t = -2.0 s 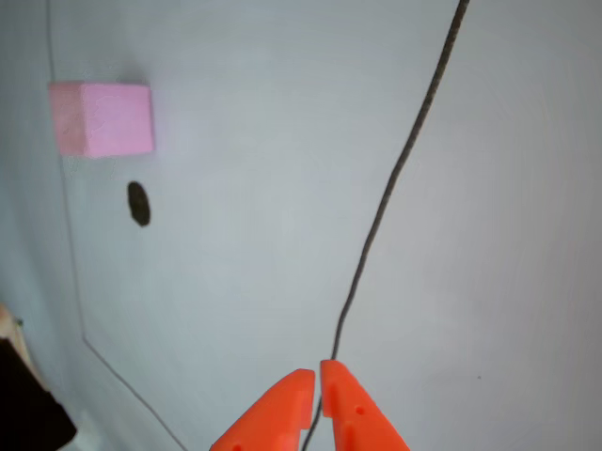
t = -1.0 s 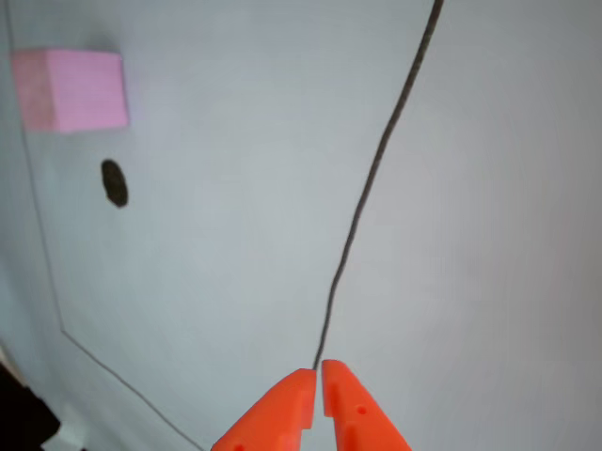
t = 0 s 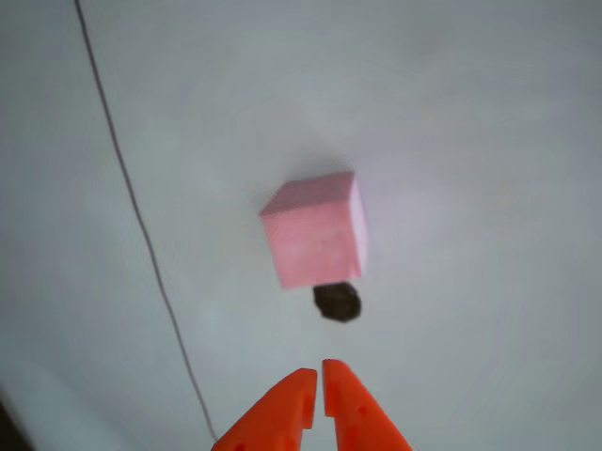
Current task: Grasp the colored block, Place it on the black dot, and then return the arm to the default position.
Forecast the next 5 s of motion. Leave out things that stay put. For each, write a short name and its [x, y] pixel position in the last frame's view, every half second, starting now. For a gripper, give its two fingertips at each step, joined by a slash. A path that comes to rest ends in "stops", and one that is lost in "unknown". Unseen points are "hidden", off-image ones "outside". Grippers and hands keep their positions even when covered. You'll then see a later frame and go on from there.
pink foam cube: [317, 228] [330, 253] [286, 288] [226, 327] [166, 348] [167, 363] [216, 366] [264, 364] [272, 363] [279, 362] [279, 363]
orange robot gripper: [312, 370]/[329, 361] [289, 367]/[329, 361] [153, 379]/[328, 362] [0, 405]/[329, 363] [0, 406]/[329, 363] [10, 398]/[329, 363] [95, 389]/[330, 364] [179, 382]/[331, 365] [190, 380]/[331, 365] [201, 378]/[331, 365] [201, 378]/[331, 365]

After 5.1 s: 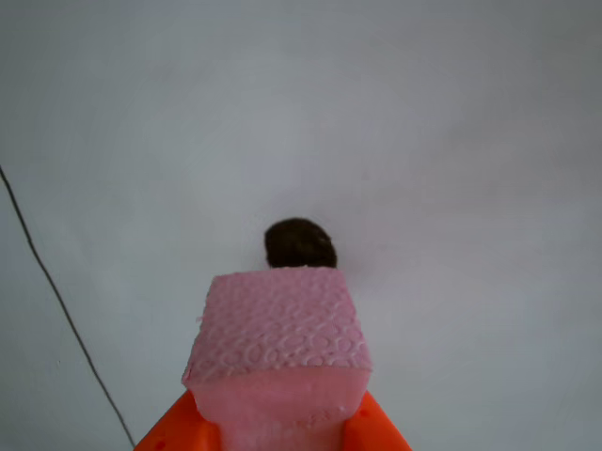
pink foam cube: [279, 363] [279, 363] [279, 363] [275, 363] [271, 364] [226, 386] [247, 325] [330, 199] [340, 179] [226, 205] [145, 188]
orange robot gripper: [201, 378]/[331, 365] [201, 378]/[331, 365] [201, 378]/[331, 365] [196, 378]/[330, 364] [190, 378]/[330, 364] [90, 386]/[329, 363] [59, 384]/[328, 363] [115, 370]/[328, 363] [311, 372]/[327, 363] stops

